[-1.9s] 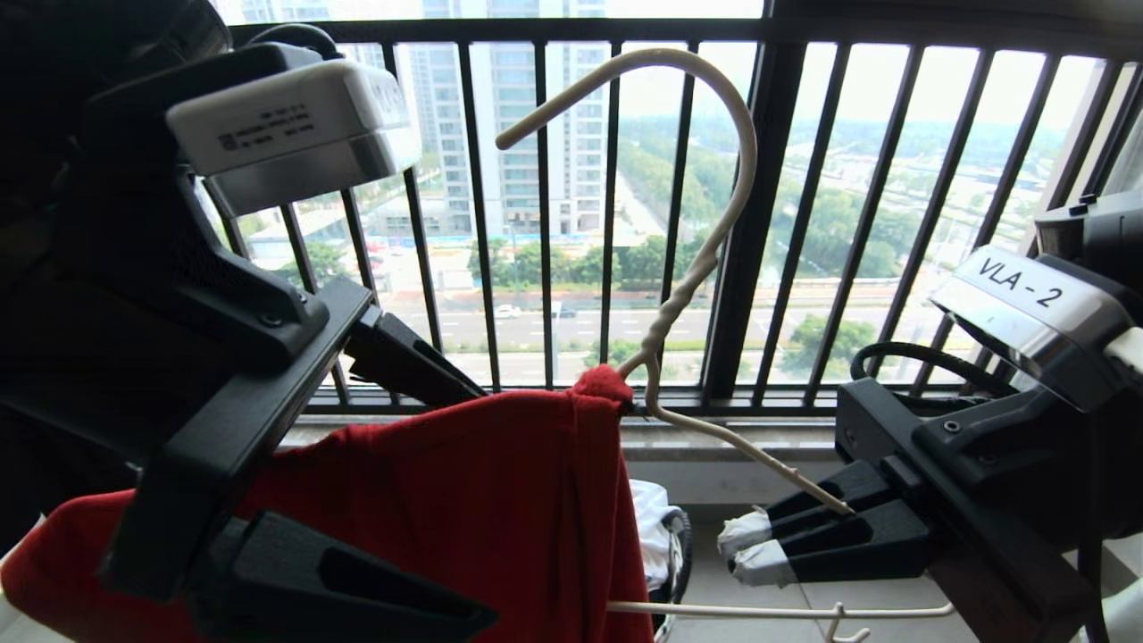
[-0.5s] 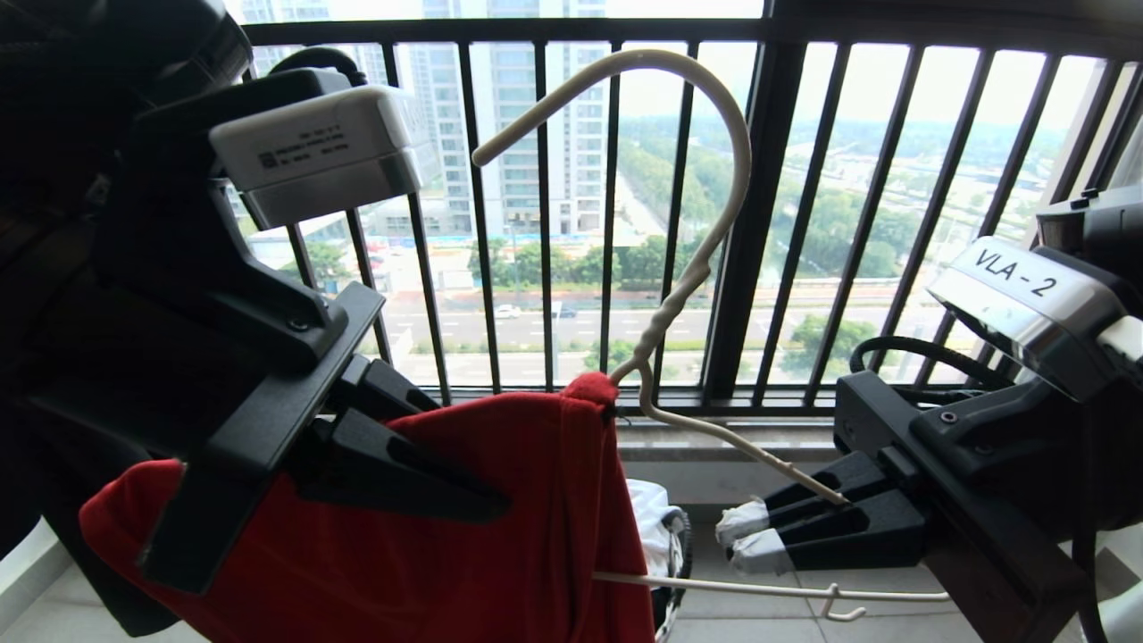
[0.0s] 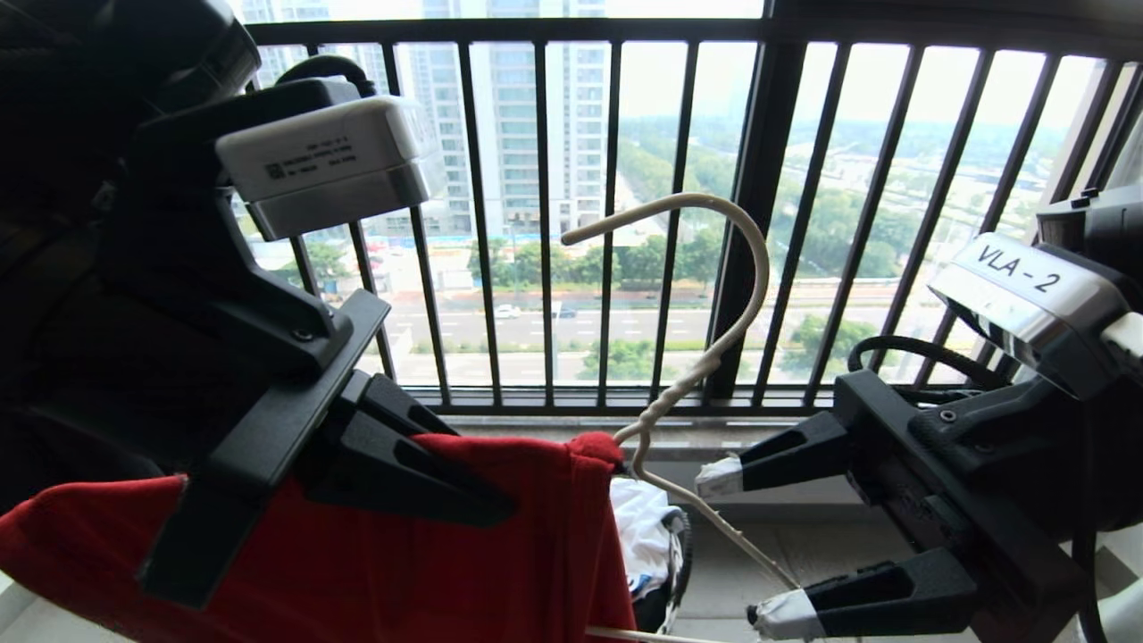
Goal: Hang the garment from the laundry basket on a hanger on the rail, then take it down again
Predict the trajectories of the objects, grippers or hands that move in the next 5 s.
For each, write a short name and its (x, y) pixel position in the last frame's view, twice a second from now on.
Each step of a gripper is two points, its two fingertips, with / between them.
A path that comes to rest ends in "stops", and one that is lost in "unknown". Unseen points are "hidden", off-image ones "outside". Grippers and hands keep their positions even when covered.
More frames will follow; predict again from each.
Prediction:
red T-shirt: (348, 581) (315, 572) (346, 547) (382, 520) (378, 489) (393, 471) (378, 461) (376, 459) (373, 457) (373, 449) (378, 436)
white wire hanger: (545, 500) (511, 470) (521, 393) (535, 313) (509, 256) (506, 232) (491, 218) (487, 215) (484, 212) (472, 202) (457, 188)
robot's left gripper: (512, 487)/(512, 503) (469, 481)/(468, 496) (479, 366)/(482, 374) (481, 337)/(485, 343) (466, 293)/(471, 296) (470, 271)/(474, 274) (454, 253)/(458, 256) (450, 252)/(455, 255) (446, 249)/(450, 252) (437, 242)/(441, 244) (400, 225)/(404, 227)
robot's right gripper: (751, 605)/(704, 481) (774, 573)/(715, 419) (851, 404)/(840, 380) (807, 444)/(807, 443) (664, 533)/(675, 524) (578, 564)/(642, 532) (528, 556)/(622, 522) (518, 521)/(621, 493) (563, 530)/(635, 508) (639, 489)/(641, 489) (688, 406)/(689, 406)

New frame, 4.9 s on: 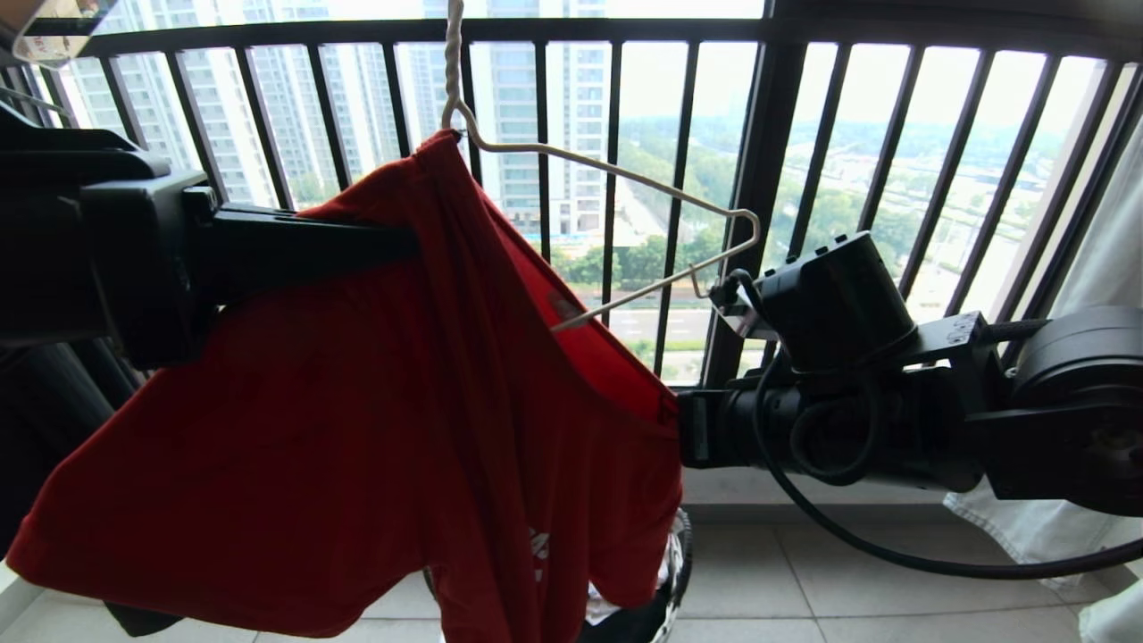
red T-shirt: (375, 438) (385, 433) (397, 430) (434, 445) (462, 458) (496, 468) (531, 472) (555, 473) (568, 477) (570, 480) (585, 468)
white wire hanger: (455, 188) (460, 190) (468, 197) (503, 226) (523, 243) (539, 267) (559, 285) (574, 296) (587, 309) (600, 324) (611, 310)
robot's left gripper: (406, 228)/(410, 230) (403, 226)/(407, 229) (420, 240)/(423, 243) (452, 265)/(456, 268) (481, 289)/(485, 292) (496, 310)/(501, 314) (518, 321)/(522, 325) (534, 332)/(539, 336) (552, 346)/(557, 349) (569, 359)/(574, 363) (580, 350)/(585, 354)
robot's right gripper: (680, 424)/(681, 424) (706, 372)/(708, 373) (725, 346)/(727, 347) (745, 339)/(747, 339) (767, 326)/(768, 327) (788, 328)/(790, 328) (797, 311)/(798, 311) (769, 302)/(770, 302) (748, 294)/(750, 294) (712, 290)/(714, 290) (680, 290)/(682, 290)

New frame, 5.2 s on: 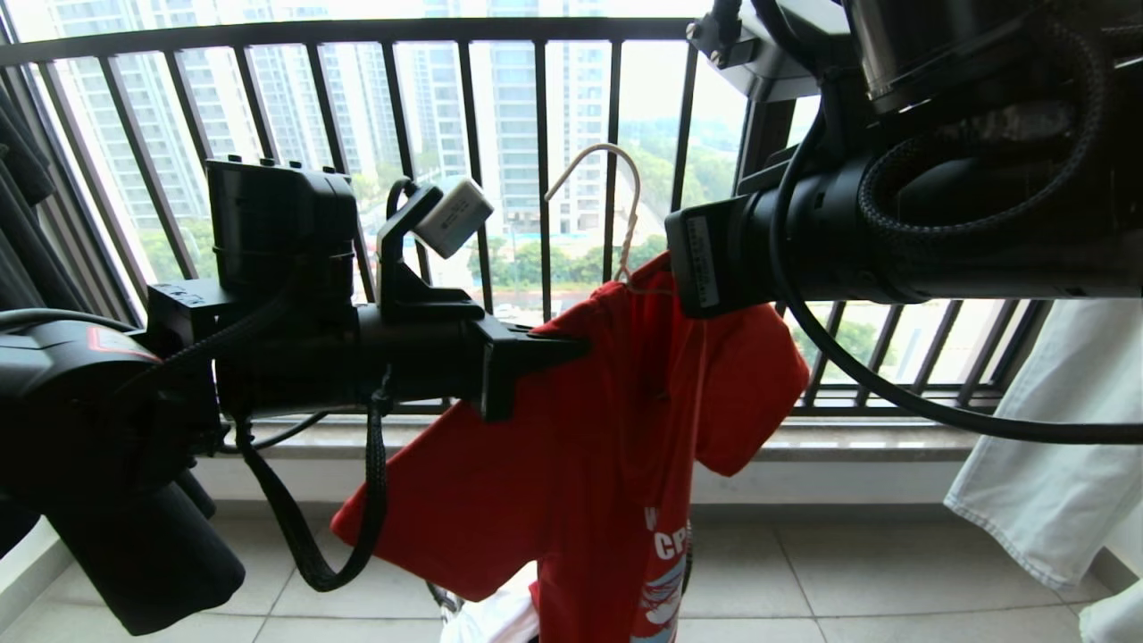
red T-shirt: (593, 461) (607, 450) (611, 450) (611, 446) (615, 440) (618, 434) (622, 429) (630, 429) (637, 429) (646, 430) (661, 436)
white wire hanger: (616, 300) (622, 268) (625, 263) (625, 255) (630, 252) (634, 249) (639, 247) (648, 248) (657, 249) (668, 251) (684, 255)
robot's left gripper: (583, 339)/(589, 342) (600, 297)/(607, 300) (608, 294)/(615, 297) (609, 282)/(616, 285) (607, 263)/(615, 265) (608, 265)/(616, 268) (614, 274)/(622, 277) (614, 274)/(622, 277) (623, 285)/(630, 288) (636, 296)/(643, 298) (641, 309)/(648, 311)
robot's right gripper: (678, 259)/(680, 259) (654, 218)/(656, 218) (654, 223)/(656, 223) (621, 234)/(677, 222) (599, 241)/(709, 216) (627, 257)/(762, 221) (731, 270)/(820, 244) (803, 260)/(806, 259) (855, 311)/(857, 310) (905, 351)/(907, 351) (946, 342)/(947, 341)

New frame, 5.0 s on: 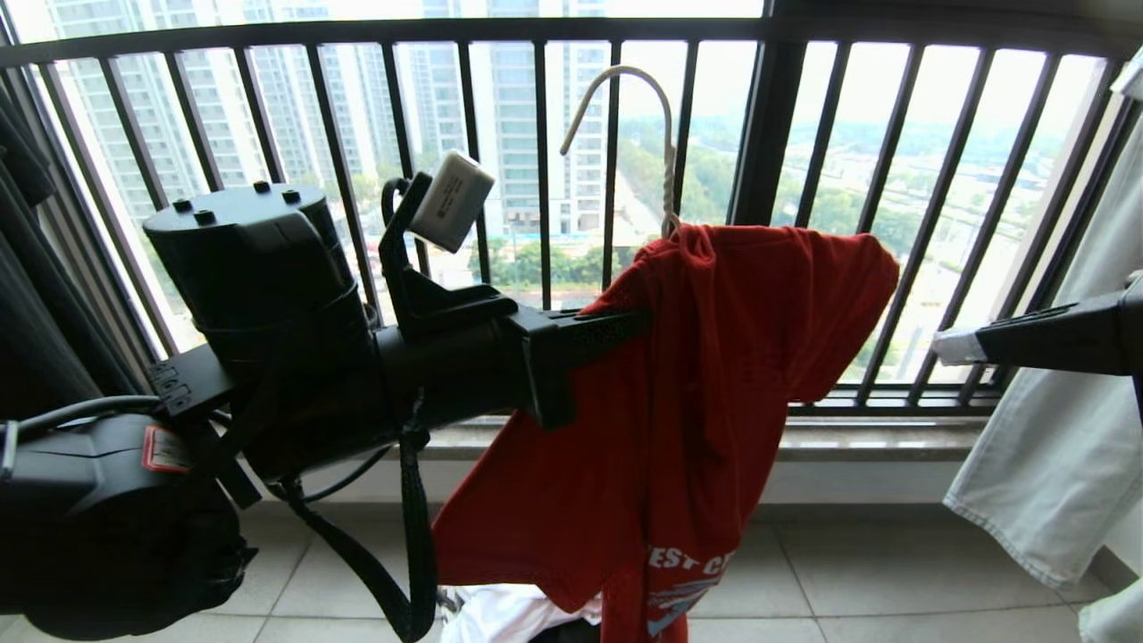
red T-shirt: (661, 436) (658, 458) (648, 492) (635, 497) (639, 503) (639, 504) (639, 500) (684, 522) (707, 521) (716, 514) (721, 507)
white wire hanger: (684, 255) (693, 275) (699, 316) (698, 302) (703, 299) (700, 292) (700, 282) (700, 336) (699, 335) (693, 328) (686, 319)
robot's left gripper: (641, 309)/(648, 311) (645, 328)/(651, 330) (648, 365)/(654, 368) (641, 360)/(647, 363) (638, 370)/(644, 375) (633, 366)/(639, 371) (632, 360)/(638, 365) (628, 356)/(633, 362) (629, 362)/(634, 368) (617, 350)/(654, 395) (589, 322)/(645, 389)
robot's right gripper: (946, 342)/(947, 341) (957, 344)/(989, 312) (852, 328)/(907, 250) (845, 366)/(873, 252) (855, 375)/(859, 237) (808, 415)/(799, 276) (774, 411)/(764, 313) (755, 367)/(754, 357) (765, 364)/(764, 353) (761, 357)/(760, 347) (745, 351)/(745, 341)

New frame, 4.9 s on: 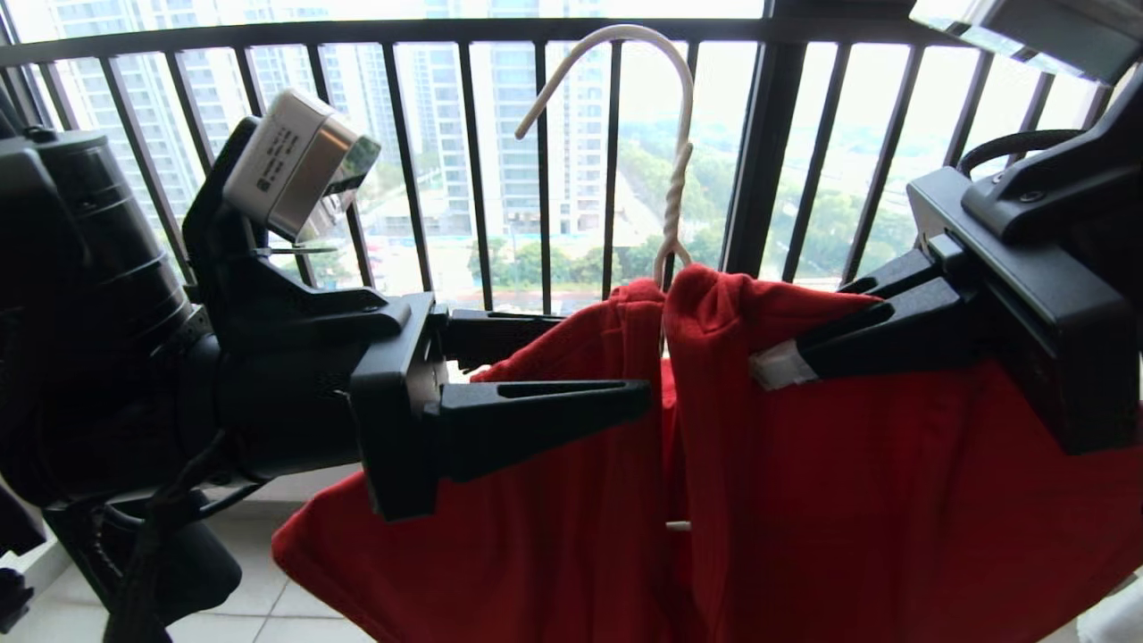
red T-shirt: (723, 509) (705, 494) (687, 479) (674, 463) (735, 440) (795, 417) (852, 397) (882, 397) (913, 397) (935, 403) (951, 413)
white wire hanger: (688, 321) (675, 300) (663, 279) (656, 258) (725, 240) (794, 221) (861, 205) (912, 202) (964, 198) (1008, 205) (1037, 222)
robot's left gripper: (594, 326)/(649, 393) (558, 289)/(615, 347) (528, 254)/(583, 301) (480, 205)/(518, 235) (414, 150)/(415, 149) (262, 187)/(263, 187) (252, 203)/(252, 203) (293, 226)/(294, 226) (242, 238)/(245, 238) (244, 243)/(247, 243) (261, 256)/(264, 256)
robot's right gripper: (751, 351)/(750, 341) (718, 342)/(718, 333) (697, 331)/(697, 323) (696, 308)/(697, 301) (702, 261)/(704, 255) (763, 210)/(767, 207) (889, 233)/(894, 230) (1003, 227)/(1009, 224) (1023, 227)/(1029, 225) (1068, 238)/(1074, 236) (1091, 262)/(1097, 260)

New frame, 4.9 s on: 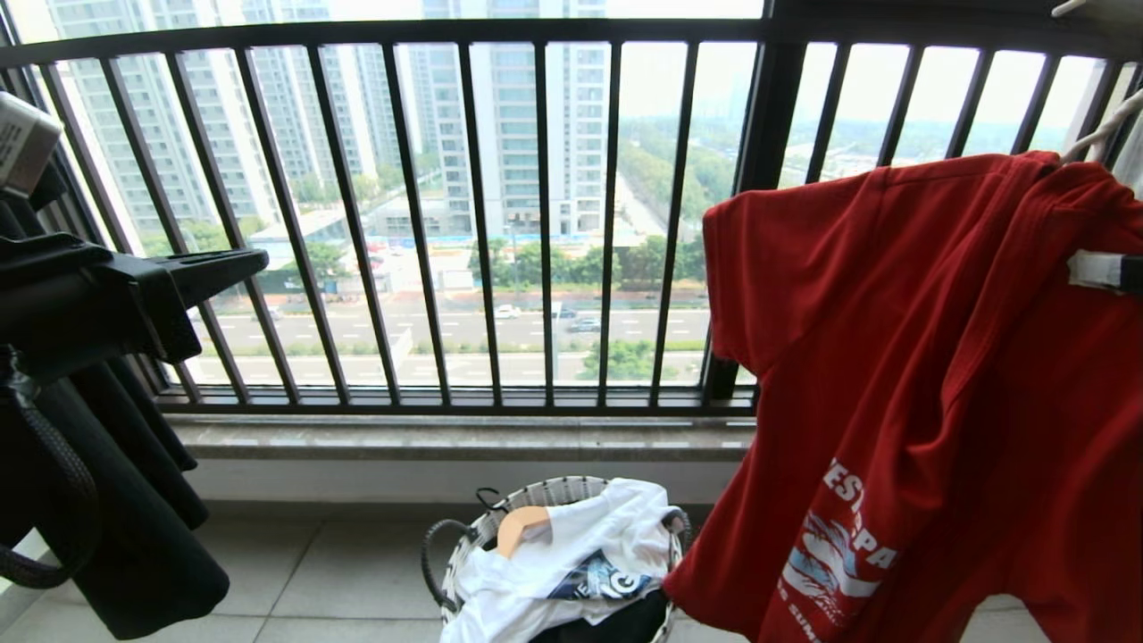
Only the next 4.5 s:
red T-shirt: (950, 414) (955, 408) (961, 397) (965, 405) (969, 428) (972, 449) (973, 459) (975, 464) (977, 464) (964, 467)
white wire hanger: (1034, 223) (1053, 215) (1079, 203) (1090, 215) (1103, 252) (1114, 287) (1121, 313) (1125, 324) (1125, 325) (1116, 332)
robot's left gripper: (258, 254)/(261, 254) (263, 256)/(266, 257) (261, 254)/(264, 255) (259, 253)/(262, 254) (238, 239)/(241, 239) (206, 210)/(210, 211) (176, 188)/(180, 189) (154, 198)/(157, 199) (142, 192)/(145, 193) (128, 182)/(132, 184)
robot's right gripper: (1091, 258)/(1096, 256) (1113, 252)/(1119, 251) outside outside outside outside outside outside outside outside

